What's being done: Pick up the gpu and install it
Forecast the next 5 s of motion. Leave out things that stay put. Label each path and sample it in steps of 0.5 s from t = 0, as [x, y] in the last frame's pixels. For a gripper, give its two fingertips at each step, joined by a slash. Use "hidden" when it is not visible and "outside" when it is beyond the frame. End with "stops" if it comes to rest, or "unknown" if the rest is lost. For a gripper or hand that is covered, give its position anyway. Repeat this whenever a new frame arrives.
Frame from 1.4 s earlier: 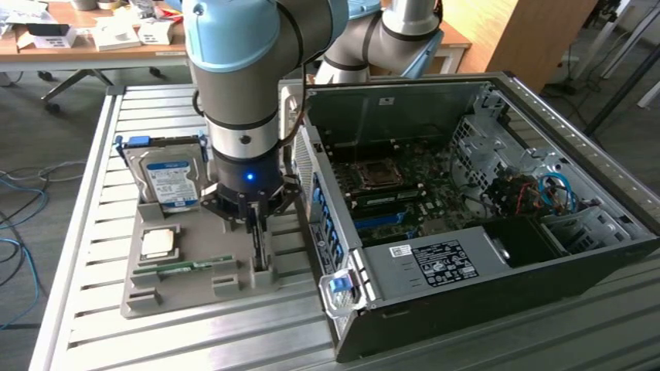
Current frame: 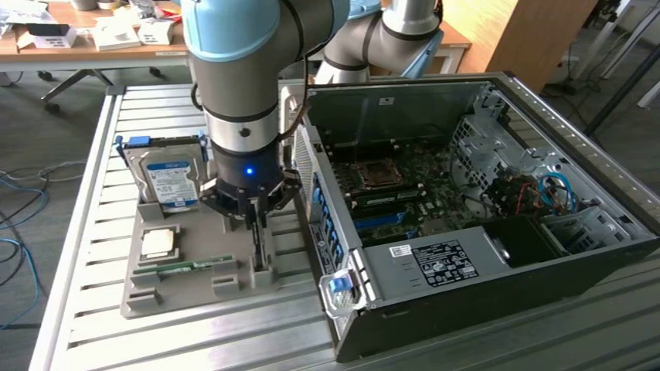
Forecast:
graphics card: [258, 232] [256, 227] [255, 220] [255, 211] [254, 202] [253, 191] [252, 179] [252, 166] [251, 153] [252, 142] [254, 134]
gripper: [260, 220]/[249, 221] [260, 216]/[249, 217] [259, 209]/[248, 210] [259, 201]/[247, 202] [258, 192]/[246, 194] [258, 182]/[245, 183] [257, 170]/[244, 171] [256, 158]/[242, 159] [255, 145]/[241, 146] [255, 134]/[240, 135] [254, 121]/[239, 122]

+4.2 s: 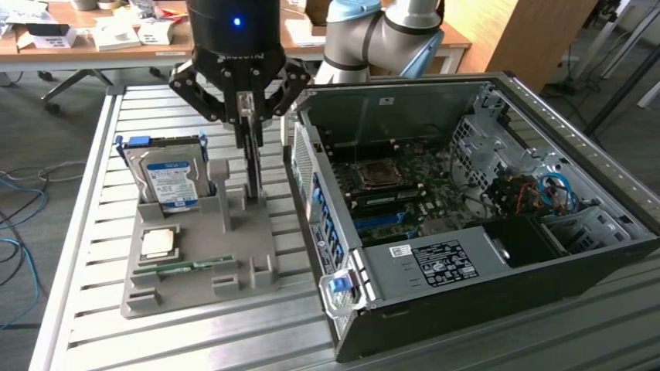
graphics card: [251, 147] [252, 139] [254, 130] [256, 122] [258, 114] [270, 109] [289, 109] [308, 108] [326, 106] [343, 105] [359, 104]
gripper: [255, 141]/[241, 142] [254, 128]/[239, 129] [254, 117]/[238, 118] [253, 105]/[237, 106] [258, 105]/[242, 106] [272, 104]/[257, 105] [290, 103]/[275, 103] [308, 101]/[293, 102] [326, 100]/[311, 101] [342, 99]/[328, 99] [358, 97]/[344, 98]

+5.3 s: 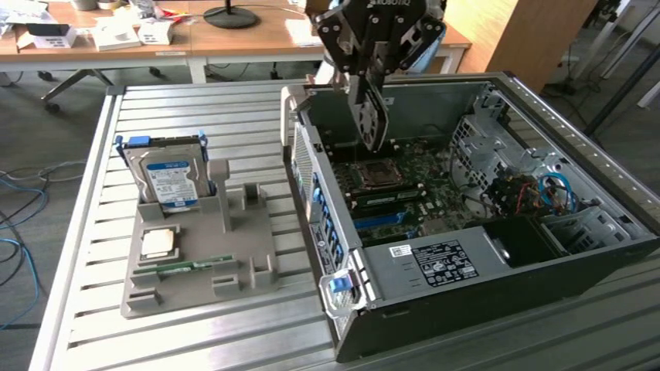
graphics card: [368, 103] [383, 102] [397, 101] [411, 100] [424, 99] [432, 99] [438, 98] [442, 98] stops
gripper: [367, 97]/[354, 97] [381, 96]/[368, 96] [396, 95]/[383, 95] [411, 94]/[398, 94] [422, 93]/[410, 93] [433, 91]/[421, 92] [441, 91]/[429, 91] [445, 90]/[433, 91] stops

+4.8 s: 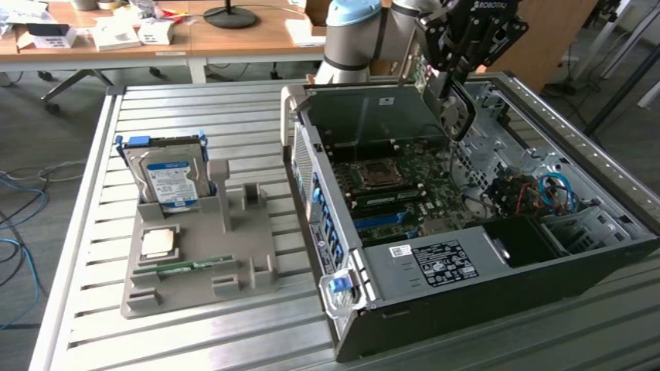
graphics card: [445, 99] [443, 104] [440, 109] [437, 114] [434, 118] [432, 121] [431, 125] [437, 125] [444, 125] [446, 127] [445, 131]
gripper: [447, 90]/[436, 91] [445, 95]/[434, 96] [443, 101]/[432, 101] [440, 106]/[429, 107] [438, 112]/[427, 113] [436, 117]/[425, 118] [435, 119]/[425, 120] [441, 118]/[431, 119] [448, 118]/[437, 119] stops

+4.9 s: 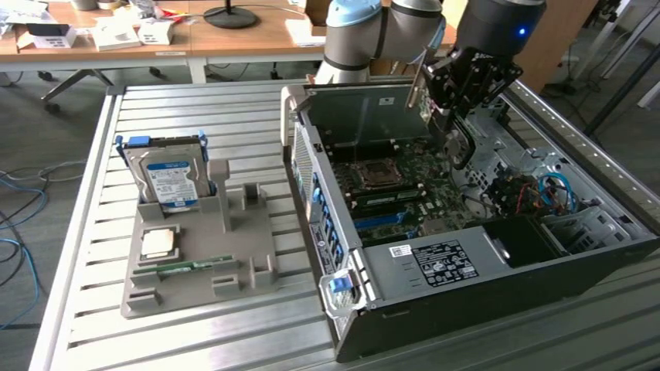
gripper: [450, 121]/[440, 122] [448, 126]/[438, 128] [446, 131]/[436, 132] stops

